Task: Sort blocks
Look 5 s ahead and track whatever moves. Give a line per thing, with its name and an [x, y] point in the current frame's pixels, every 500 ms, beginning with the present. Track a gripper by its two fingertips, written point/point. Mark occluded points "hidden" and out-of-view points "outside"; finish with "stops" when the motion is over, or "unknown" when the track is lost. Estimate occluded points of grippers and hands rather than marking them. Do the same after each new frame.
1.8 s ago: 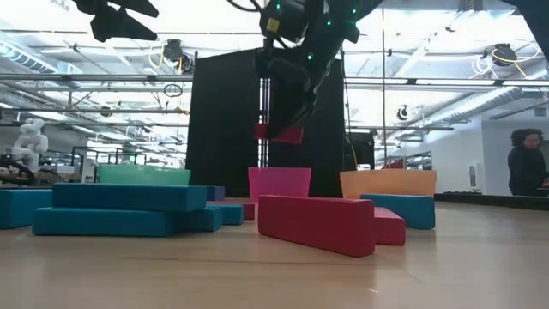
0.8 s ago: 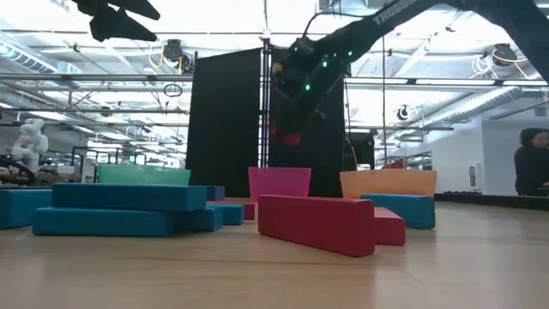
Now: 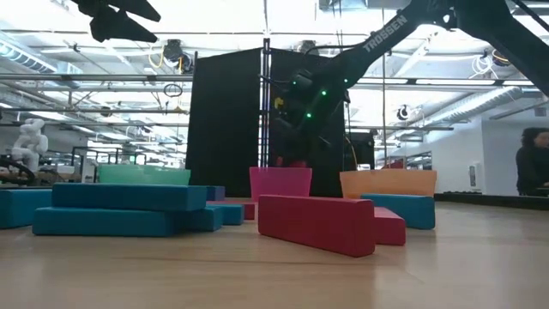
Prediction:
red block: [317, 225] [317, 225] [317, 225] [317, 225] [317, 225] [317, 225] [317, 225] [317, 225] [317, 225] [311, 209] [302, 186]
robot's right gripper: [282, 166]/[284, 167] [280, 165]/[284, 166] [247, 75]/[248, 82] [312, 17]/[300, 40] [323, 31]/[309, 86] [298, 116]/[310, 146] [326, 104]/[331, 138] [256, 85]/[278, 122] [260, 139]/[294, 158] [262, 220]/[303, 231] [307, 258]/[315, 259]

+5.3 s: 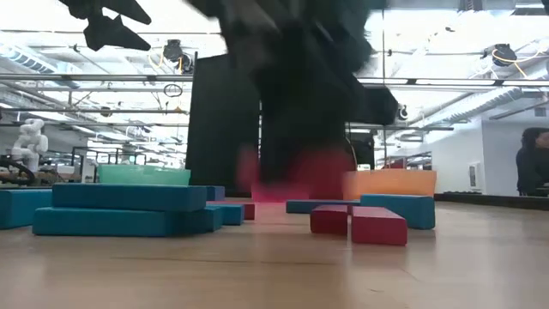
red block: [297, 173] [292, 156] [287, 138] [282, 152] [283, 162] hidden hidden hidden hidden hidden hidden
robot's left gripper: [150, 49]/[152, 24] [151, 49]/[152, 25] [151, 50]/[155, 28] [150, 51]/[159, 31] [150, 52]/[160, 32] [151, 53]/[161, 34] [146, 59]/[157, 42] [145, 60]/[155, 44] [143, 63]/[152, 48] stops
robot's right gripper: [271, 190]/[279, 192] [277, 115]/[280, 115] [283, 137]/[285, 137] [275, 151]/[277, 152] [277, 165]/[280, 165] [277, 165]/[282, 165] [297, 93]/[298, 94] [356, 71]/[352, 76] [349, 116]/[315, 144] [421, 189]/[352, 196] [404, 209]/[334, 212]

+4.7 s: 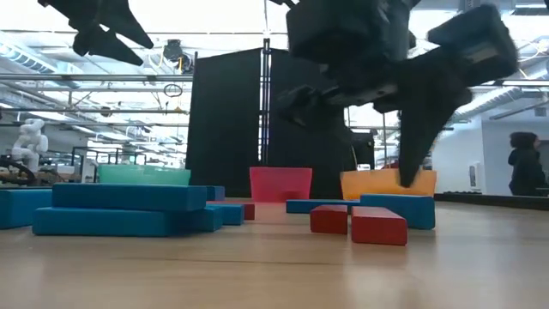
red block: [378, 226] [378, 226] [340, 217] [341, 218] [322, 194] [302, 170] [283, 144] [270, 122] [279, 146] hidden hidden
red block: [329, 219] [314, 220] [270, 215] [269, 218] [267, 218] stops
blue block: [398, 211] [398, 211] [404, 211] [404, 211] [420, 213] [436, 216] [446, 217] stops
robot's right gripper: [398, 188]/[330, 193] [376, 215]/[311, 211] [340, 205]/[292, 203] [370, 218]/[316, 215] [361, 249]/[340, 242] [325, 209]/[313, 205] [270, 138]/[267, 138] [264, 123]/[268, 123] [275, 148]/[279, 148] [271, 174]/[276, 175] [269, 174]/[278, 176]

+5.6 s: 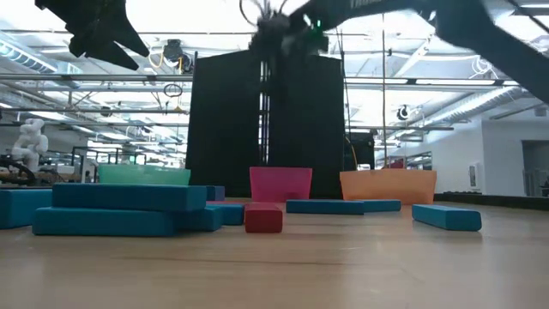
blue block: [204, 193] [204, 193] [204, 193] [205, 193] [208, 193] [208, 193] [221, 194] [230, 194] stops
red block: hidden hidden hidden hidden hidden [146, 187] [199, 102] hidden hidden hidden hidden
robot's left gripper: [138, 69]/[149, 56] [137, 71]/[148, 58] [161, 99]/[150, 83] [151, 159]/[115, 155] [155, 213]/[121, 215] [145, 207]/[143, 207] [205, 123]/[204, 122] outside outside outside outside
robot's right gripper: [240, 69]/[246, 95] [237, 77]/[232, 98] [324, 37]/[308, 73] outside [434, 25]/[429, 44] [427, 25]/[421, 47] [374, 4]/[374, 28] outside outside outside outside

